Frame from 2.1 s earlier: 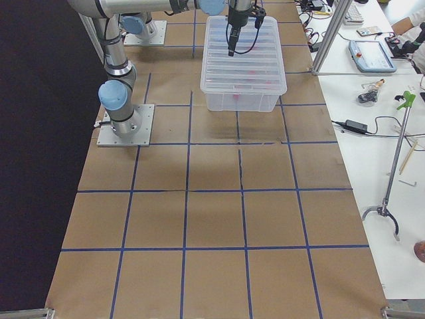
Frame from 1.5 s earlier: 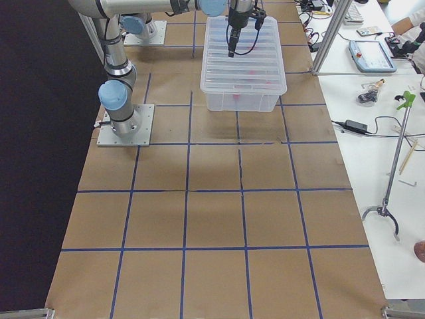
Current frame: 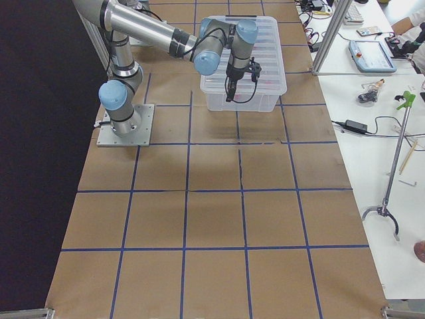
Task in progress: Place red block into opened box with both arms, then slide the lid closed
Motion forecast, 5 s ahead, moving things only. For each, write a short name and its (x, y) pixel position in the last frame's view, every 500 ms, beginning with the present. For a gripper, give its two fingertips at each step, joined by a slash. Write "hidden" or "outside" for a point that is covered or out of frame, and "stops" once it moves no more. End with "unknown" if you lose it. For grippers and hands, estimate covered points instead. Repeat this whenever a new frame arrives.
clear plastic box lid: (243, 54) (244, 54) (244, 61) (244, 68) (243, 80) (243, 82) stops
black robot gripper: (228, 101)/(230, 101) (230, 105)/(233, 105) (231, 115)/(234, 114) (232, 125)/(234, 124) (228, 138)/(231, 137) (229, 132)/(232, 132) (230, 120)/(233, 120) (230, 90)/(233, 90) (231, 60)/(234, 60) (231, 53)/(234, 53) (231, 54)/(234, 54)

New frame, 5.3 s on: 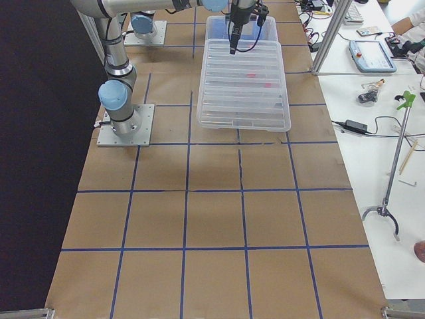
black robot gripper: (231, 54)/(234, 54) (232, 54)/(234, 54) (232, 54)/(234, 54) (232, 54)/(234, 54) (232, 54)/(234, 54) (231, 54)/(234, 54) (231, 54)/(234, 54) (232, 57)/(235, 57) (234, 62)/(237, 62) (236, 67)/(239, 67) (236, 103)/(239, 103)

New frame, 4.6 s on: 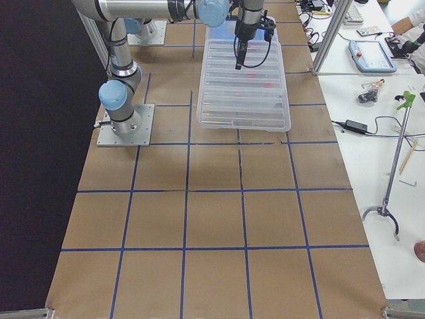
clear plastic box lid: (244, 84) (244, 84) (244, 84) (244, 83) (244, 79) (244, 75) (244, 69) (244, 63) (244, 58) (244, 55) (244, 54)
black robot gripper: (237, 68)/(240, 68) (235, 116)/(238, 116) (231, 140)/(234, 140) (228, 156)/(232, 156) (230, 147)/(234, 147) (232, 139)/(236, 139) (233, 130)/(237, 130) (234, 122)/(238, 122) (233, 115)/(237, 115) (234, 111)/(238, 111) (236, 101)/(240, 101)

